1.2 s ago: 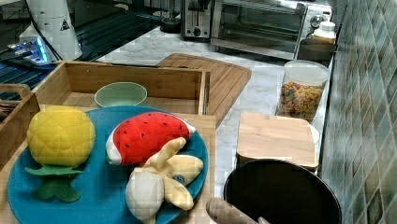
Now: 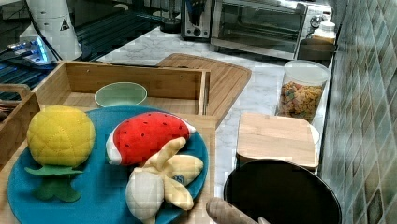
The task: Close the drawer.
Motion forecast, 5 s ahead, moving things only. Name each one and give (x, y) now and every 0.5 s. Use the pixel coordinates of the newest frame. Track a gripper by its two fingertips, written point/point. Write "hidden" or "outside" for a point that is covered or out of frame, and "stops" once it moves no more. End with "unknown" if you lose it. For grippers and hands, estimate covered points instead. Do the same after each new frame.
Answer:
wooden drawer: (123, 93) (123, 93) (123, 93) (123, 93) (123, 93) (122, 94) (121, 96) (120, 99) (117, 109) (113, 118) (112, 124)
robot gripper: (195, 26)/(198, 26) (190, 32)/(194, 32) (186, 37)/(190, 37) (175, 48)/(179, 48) (159, 61)/(163, 61) (148, 68)/(152, 68) (140, 71)/(144, 71) (133, 75)/(137, 75) (130, 85)/(135, 85) (128, 95)/(132, 95) (125, 105)/(131, 104)

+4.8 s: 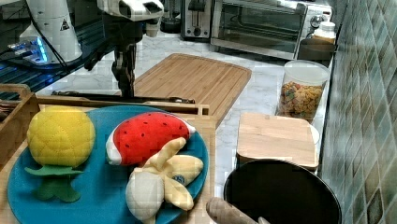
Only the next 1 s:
robot gripper: (126, 101)/(131, 101) (124, 110)/(130, 109) (124, 112)/(131, 111)

